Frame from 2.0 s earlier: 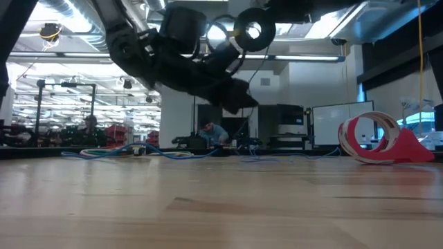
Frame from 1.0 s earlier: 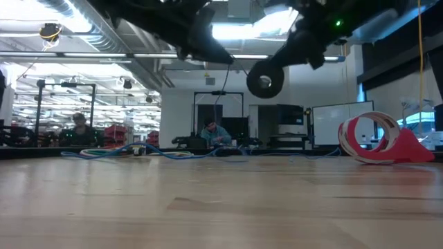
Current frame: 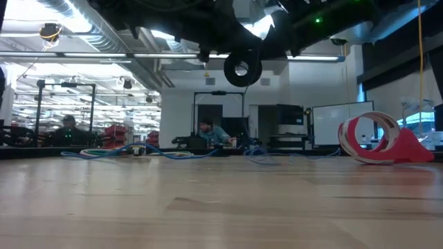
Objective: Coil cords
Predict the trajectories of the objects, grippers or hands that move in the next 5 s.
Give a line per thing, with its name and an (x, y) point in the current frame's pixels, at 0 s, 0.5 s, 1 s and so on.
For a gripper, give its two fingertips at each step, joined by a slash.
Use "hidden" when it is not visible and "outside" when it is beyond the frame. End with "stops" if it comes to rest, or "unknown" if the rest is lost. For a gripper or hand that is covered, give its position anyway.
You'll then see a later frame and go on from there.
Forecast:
black spool: (242, 68) (241, 56) (239, 48) (239, 44) (240, 41) (240, 34) (251, 32) (259, 52) (260, 71) (241, 71) (234, 50)
blue cord: (259, 133) (255, 132) (256, 130) (257, 129) (258, 128) (257, 126) (252, 128) (247, 128) (246, 128) (258, 127) (244, 122)
robot's left gripper: (262, 42)/(262, 42) (264, 35)/(265, 33) (262, 38)/(267, 32) (257, 65)/(264, 62) (251, 87)/(255, 87) (252, 89)/(252, 89) (237, 104)/(237, 104) (217, 90)/(217, 90) (228, 55)/(228, 55) (251, 43)/(251, 43) (261, 43)/(262, 43)
robot's right gripper: (246, 58)/(246, 58) (245, 46)/(245, 46) (244, 40)/(244, 41) (243, 37)/(243, 37) (245, 34)/(245, 34) (244, 27)/(244, 27) (257, 15)/(257, 15) (266, 44)/(266, 44) (261, 65)/(261, 64) (244, 63)/(244, 63) (239, 43)/(239, 43)

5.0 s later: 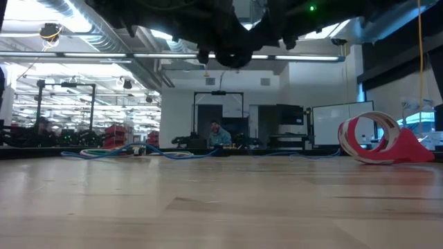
black spool: (234, 50) (234, 35) (235, 33) (235, 32) (239, 28) (240, 27) (239, 26) (243, 24) (251, 36) (249, 60) (241, 70)
blue cord: (244, 122) (246, 120) (254, 116) (261, 112) (265, 109) (264, 110) (263, 111) (256, 116) (246, 113) (240, 102) (235, 112)
robot's left gripper: (261, 43)/(262, 43) (254, 61)/(260, 57) (242, 35)/(246, 31) (238, 49)/(243, 47) (240, 52)/(244, 49) (250, 60)/(254, 56) (259, 62)/(259, 62) (253, 89)/(253, 89) (226, 89)/(226, 89) (225, 42)/(225, 42) (247, 8)/(247, 8)
robot's right gripper: (239, 43)/(239, 43) (239, 29)/(239, 29) (241, 24)/(241, 24) (241, 25)/(241, 25) (246, 20)/(246, 20) (246, 20)/(246, 21) (246, 20)/(246, 20) (244, 4)/(244, 4) (254, 22)/(254, 22) (253, 47)/(253, 47) (241, 55)/(241, 54)

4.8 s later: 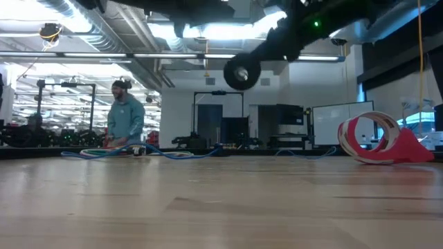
black spool: (242, 72) (240, 68) (240, 67) (241, 61) (241, 60) (241, 60) (240, 59) (241, 57) (241, 56) (243, 49) (243, 54)
blue cord: (239, 97) (230, 129) (230, 131) (242, 130) (241, 130) (246, 130) (240, 129) (240, 127) (240, 125) (240, 118) (233, 117)
robot's left gripper: (233, 15)/(234, 15) (244, 18)/(245, 16) (211, 71)/(211, 69) (204, 109)/(206, 109) (218, 125)/(221, 121) (221, 132)/(223, 127) (214, 90)/(218, 86) (230, 60)/(234, 56) (233, 64)/(237, 62) (232, 75)/(235, 75) (227, 80)/(230, 81)
robot's right gripper: (245, 59)/(245, 59) (242, 56)/(243, 56) (244, 56)/(244, 56) (244, 50)/(245, 50) (245, 50)/(245, 50) (245, 50)/(245, 50) (244, 47)/(244, 47) (247, 49)/(247, 49) (245, 47)/(246, 47) (247, 40)/(247, 40) (248, 46)/(248, 46)

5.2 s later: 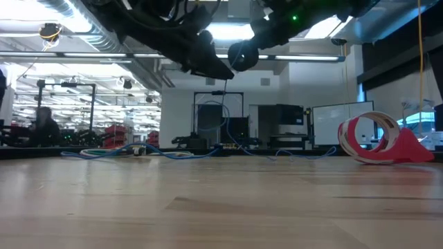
black spool: (243, 56) (243, 58) (240, 56) (232, 46) (229, 50) (231, 70) (223, 81) (223, 82) (222, 84) stops
blue cord: (230, 118) (230, 119) (232, 119) (236, 120) (229, 124) (223, 118) (227, 117) (222, 125) (217, 134) stops
robot's left gripper: (227, 78)/(232, 77) (226, 76)/(231, 74) (230, 80)/(231, 80) (241, 83)/(241, 83) (220, 94)/(220, 94) (210, 70)/(210, 70) (222, 49)/(222, 48) (226, 43)/(226, 43) (193, 82)/(196, 83) (183, 123)/(185, 127) (196, 133)/(197, 139)
robot's right gripper: (247, 47)/(247, 47) (248, 51)/(248, 51) (246, 50)/(246, 50) (235, 35)/(235, 35) (233, 41)/(233, 41) (234, 62)/(234, 62) (227, 75)/(227, 75) (225, 73)/(225, 73) (225, 74)/(225, 74) (225, 74)/(225, 74) (227, 77)/(227, 77)

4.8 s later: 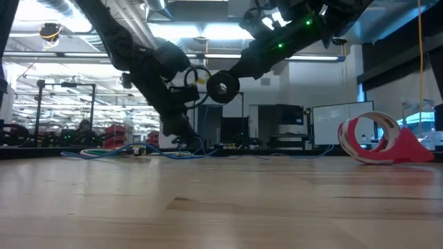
black spool: (223, 87) (224, 87) (224, 87) (224, 87) (225, 88) (226, 85) (226, 83) (226, 83) (226, 83) (226, 83) (224, 78)
blue cord: (216, 136) (216, 136) (216, 136) (216, 137) (217, 137) (211, 129) (207, 123) (207, 125) (208, 132) (209, 135) (211, 136)
robot's left gripper: (193, 134)/(194, 140) (196, 136)/(196, 137) (190, 126)/(191, 127) (191, 139)/(193, 144) (196, 136)/(196, 136) (191, 108)/(191, 108) (170, 94)/(171, 95) (173, 100)/(172, 101) (179, 88)/(167, 105) (193, 77)/(196, 86) (204, 94)/(205, 98)

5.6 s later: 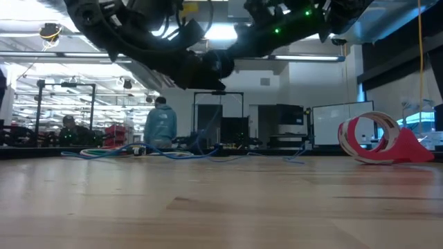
black spool: (218, 64) (216, 67) (216, 49) (219, 34) (236, 36) (247, 60) (231, 80) (223, 85) (220, 76) (218, 65) (216, 56)
blue cord: (217, 134) (226, 124) (226, 127) (226, 129) (226, 132) (225, 134) (225, 132) (226, 129) (229, 127) (233, 124) (237, 122)
robot's left gripper: (224, 87)/(224, 88) (227, 59)/(227, 59) (236, 72)/(236, 72) (229, 83)/(229, 83) (220, 96)/(220, 96) (217, 84)/(217, 84) (221, 72)/(221, 72) (226, 62)/(226, 62) (219, 65)/(219, 65) (223, 57)/(223, 57) (233, 52)/(233, 52)
robot's right gripper: (223, 56)/(223, 56) (221, 59)/(221, 59) (217, 48)/(217, 48) (222, 23)/(222, 24) (242, 21)/(242, 21) (254, 57)/(254, 57) (234, 82)/(234, 82) (226, 71)/(226, 71) (230, 68)/(230, 68) (226, 60)/(226, 60) (221, 44)/(221, 44)

